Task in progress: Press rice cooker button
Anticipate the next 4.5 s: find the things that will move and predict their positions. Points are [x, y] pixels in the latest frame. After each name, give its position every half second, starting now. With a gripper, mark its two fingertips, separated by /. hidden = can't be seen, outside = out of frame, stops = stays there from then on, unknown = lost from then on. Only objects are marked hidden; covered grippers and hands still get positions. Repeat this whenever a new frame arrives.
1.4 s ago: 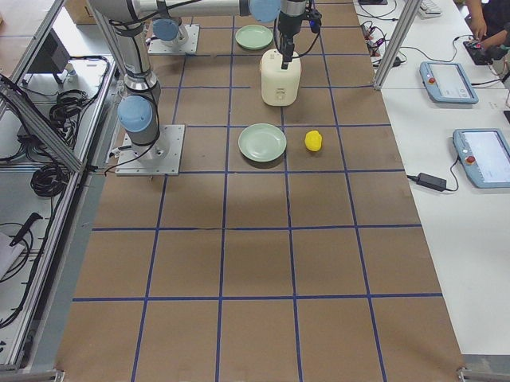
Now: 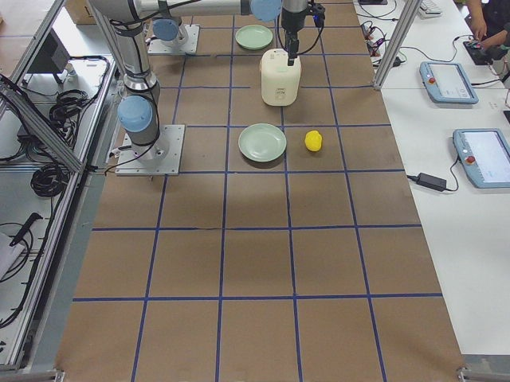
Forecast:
cream rice cooker lid: [280, 62] [280, 62] [280, 62] [280, 62] [280, 62] [280, 62] [280, 62] [280, 56] [279, 45] [278, 38]
robot gripper: [290, 66]/[291, 64] [289, 65]/[290, 63] [289, 65]/[290, 62] [288, 66]/[289, 63] [287, 67]/[288, 65] [287, 69]/[287, 66] [285, 70]/[286, 68] [287, 66]/[287, 64] [290, 58]/[291, 56] [292, 53]/[293, 51]

